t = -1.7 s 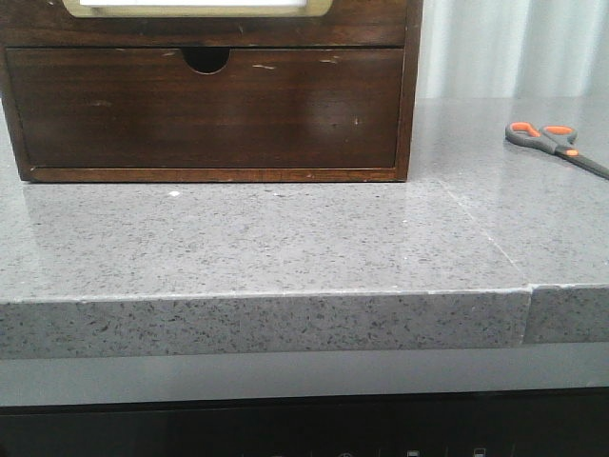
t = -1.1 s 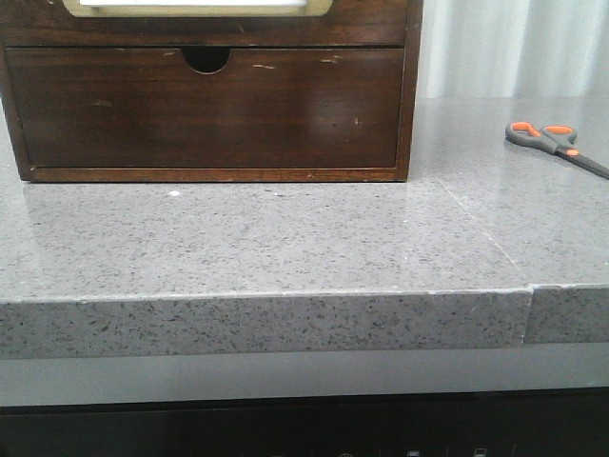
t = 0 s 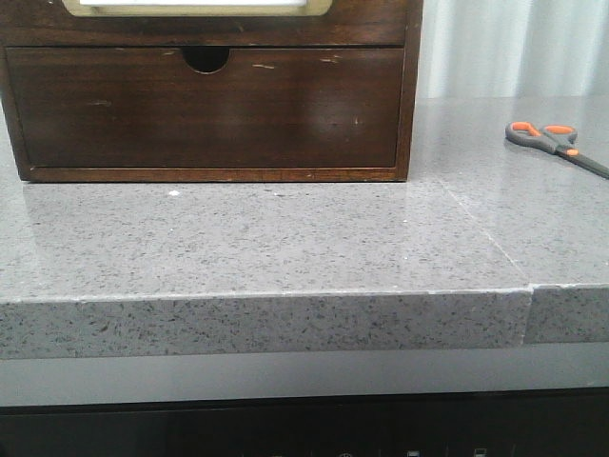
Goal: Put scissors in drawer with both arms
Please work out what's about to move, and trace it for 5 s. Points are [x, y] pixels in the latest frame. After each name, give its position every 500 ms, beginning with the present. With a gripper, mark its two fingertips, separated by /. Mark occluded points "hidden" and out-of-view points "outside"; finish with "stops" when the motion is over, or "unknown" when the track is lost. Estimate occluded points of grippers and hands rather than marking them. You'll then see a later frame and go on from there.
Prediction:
wooden drawer with white handle: [203, 21] [203, 21] [203, 21] [203, 21] [203, 21] [203, 21] [203, 21] [203, 21] [209, 25] [219, 33] [228, 40]

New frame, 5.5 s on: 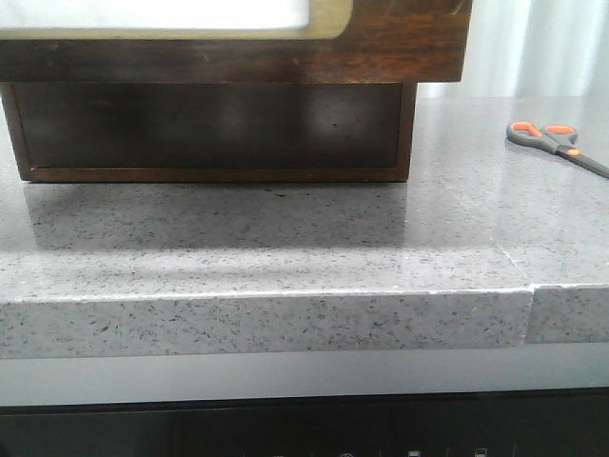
right gripper: outside outside outside outside [565, 125]/[576, 130] [569, 142]/[585, 144] [575, 164]/[597, 161] [578, 159]/[594, 158] outside outside outside

